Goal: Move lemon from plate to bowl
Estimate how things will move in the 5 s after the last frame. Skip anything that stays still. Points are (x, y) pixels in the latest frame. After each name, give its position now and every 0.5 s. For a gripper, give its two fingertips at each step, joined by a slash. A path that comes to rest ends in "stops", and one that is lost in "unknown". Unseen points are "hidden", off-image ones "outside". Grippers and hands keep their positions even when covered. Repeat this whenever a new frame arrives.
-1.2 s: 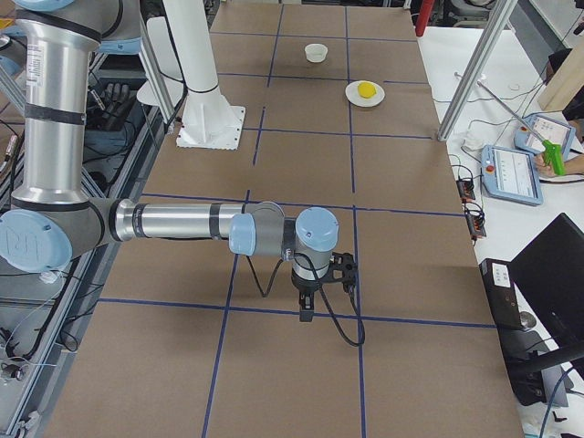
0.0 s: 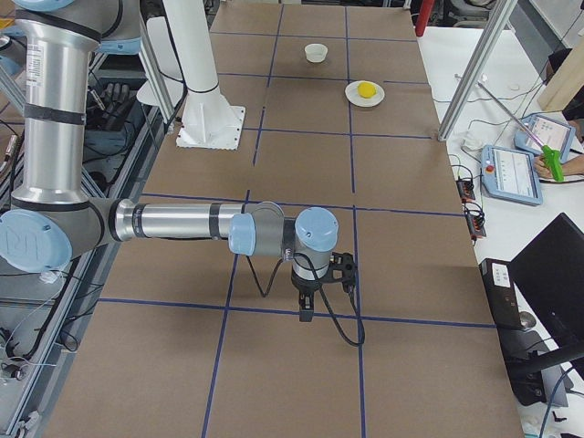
yellow lemon: (367, 89) (367, 89) (367, 89) (367, 89) (367, 89) (367, 89) (367, 86) (368, 75) (359, 60) (342, 47) (332, 47)
right gripper: outside outside outside (371, 73)/(371, 66) (369, 82)/(369, 74) (367, 90)/(367, 83) (365, 92)/(365, 85) (366, 82)/(366, 74) (357, 67)/(357, 60) (340, 53)/(340, 46) (330, 53)/(331, 46)

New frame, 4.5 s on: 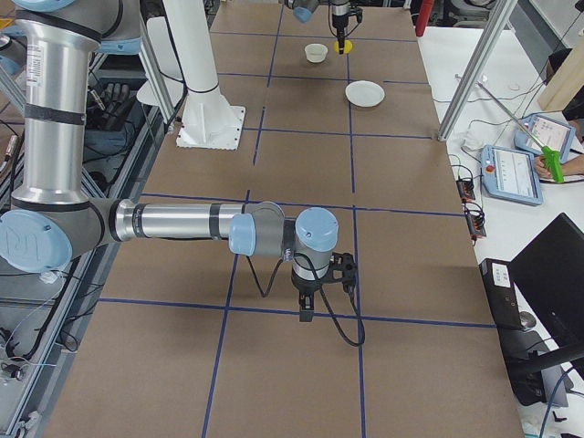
yellow lemon: (343, 47) (333, 47) (323, 47) (316, 48) stops
right gripper: (341, 53)/(341, 47) (331, 53)/(332, 46) (322, 52)/(322, 46) (315, 53)/(315, 46) (314, 52)/(315, 45) (317, 35)/(318, 28) (319, 17)/(320, 11) outside outside outside outside

